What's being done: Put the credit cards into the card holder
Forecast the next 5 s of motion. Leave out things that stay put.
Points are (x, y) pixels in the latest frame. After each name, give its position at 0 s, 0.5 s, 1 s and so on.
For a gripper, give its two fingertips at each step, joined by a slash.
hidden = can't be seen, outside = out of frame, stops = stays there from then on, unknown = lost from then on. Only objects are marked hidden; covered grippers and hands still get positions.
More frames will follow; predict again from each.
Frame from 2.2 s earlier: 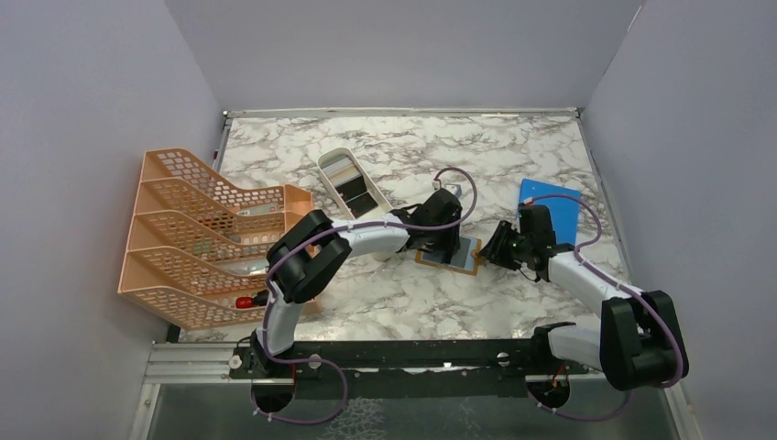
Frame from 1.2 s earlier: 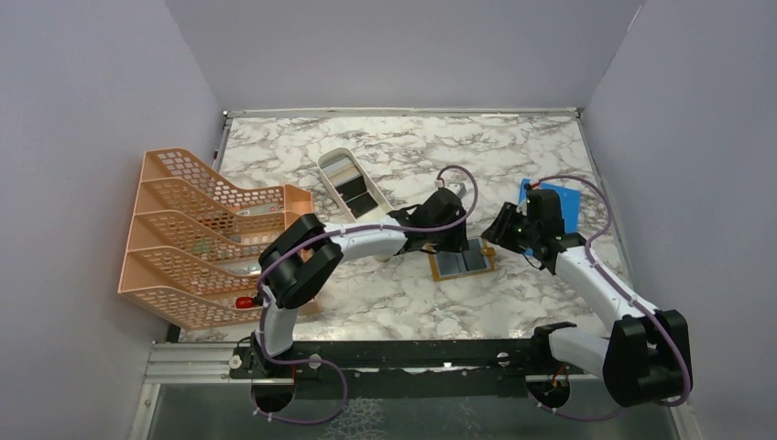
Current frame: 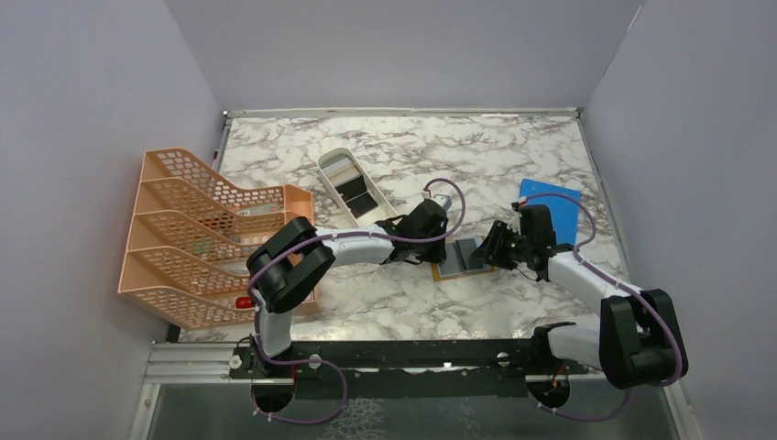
black credit card: (351, 187) (351, 187) (351, 187) (351, 187) hidden hidden hidden hidden hidden hidden (417, 200)
robot's left gripper: (442, 256)/(445, 257) (442, 256)/(445, 256) (440, 245)/(446, 246) (396, 198)/(409, 201) (349, 163)/(369, 176) (339, 171)/(356, 187) (345, 176)/(350, 181) (345, 176)/(348, 179) (349, 178)/(349, 178) (365, 162)/(365, 162) (411, 199)/(411, 199)
robot's right gripper: (472, 255)/(483, 259) (464, 253)/(473, 258) (458, 251)/(465, 255) (456, 250)/(463, 254) (458, 244)/(466, 246) (463, 237)/(471, 239) (465, 233)/(473, 235) (465, 233)/(473, 235) (464, 233)/(472, 235) (459, 233)/(465, 235) (461, 221)/(463, 221)

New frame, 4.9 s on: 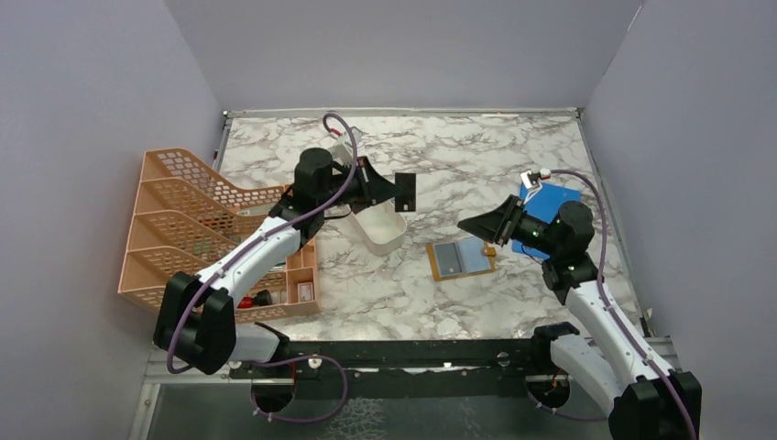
black credit card: (406, 192) (438, 215) (451, 227) (463, 242) (467, 247) (467, 247) (467, 246) (466, 246) (466, 247) (464, 250) (463, 254)
robot's left gripper: (402, 189)/(402, 189) (449, 216)/(449, 216) (442, 223)/(448, 223) (436, 244)/(440, 245) (442, 264)/(442, 264) (436, 267)/(436, 267) stops
robot's right gripper: (460, 222)/(462, 222) (461, 219)/(461, 220) (460, 224)/(460, 224) (466, 239)/(466, 239) (471, 245)/(471, 245) (473, 240)/(473, 240) (469, 243)/(470, 244) (470, 242)/(470, 242) (468, 241)/(469, 241) (467, 248)/(467, 248) (465, 252)/(465, 252)

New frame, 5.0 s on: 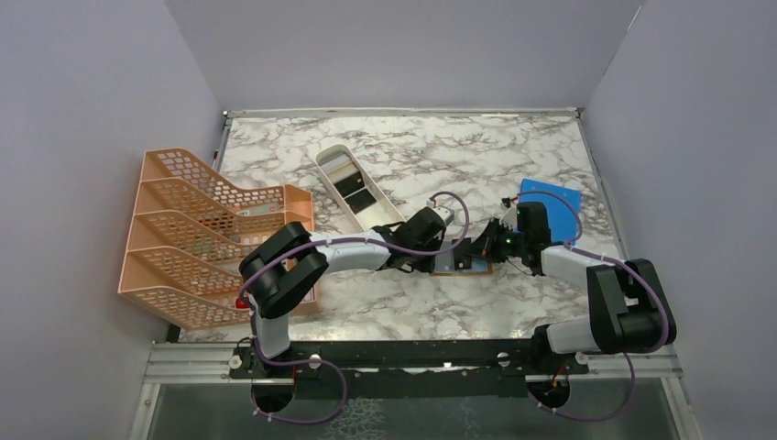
robot's right gripper: (465, 252)/(465, 252) (466, 254)/(467, 254) (462, 253)/(463, 254) (464, 251)/(474, 254) (466, 251)/(476, 255) (455, 255)/(464, 257) (462, 254)/(473, 257) (456, 254)/(463, 256) (453, 254)/(460, 256) (469, 240)/(488, 244) (478, 251)/(494, 253)

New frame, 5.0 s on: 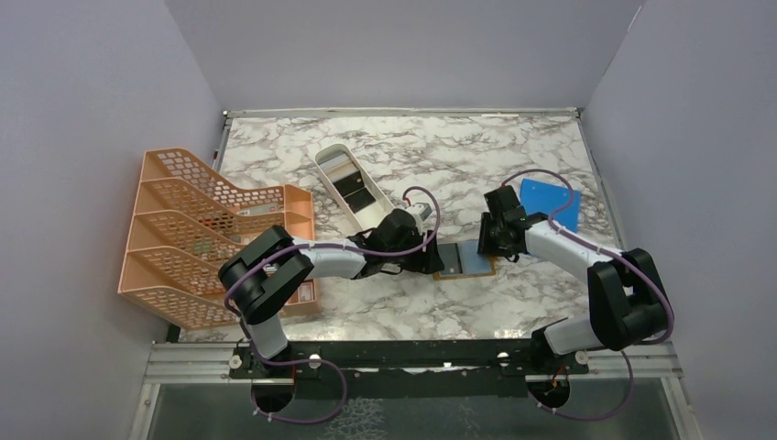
orange card holder: (465, 259) (467, 259) (472, 258) (474, 258) (462, 263) (450, 264) (449, 263) (451, 263) (454, 263) stops
robot's left gripper: (427, 262)/(443, 266) (437, 264)/(453, 267) (444, 271)/(461, 274) (461, 264)/(477, 267) (467, 252)/(481, 256) (466, 251)/(479, 257) (421, 239)/(423, 240) (428, 255)/(428, 255) (449, 250)/(449, 250) stops
robot's right gripper: (480, 251)/(492, 253) (485, 252)/(486, 252) (480, 254)/(480, 254) (481, 251)/(481, 251) (465, 255)/(465, 255) (466, 256)/(466, 257) (468, 258)/(468, 258) (469, 256)/(469, 256) (472, 256)/(472, 256) stops

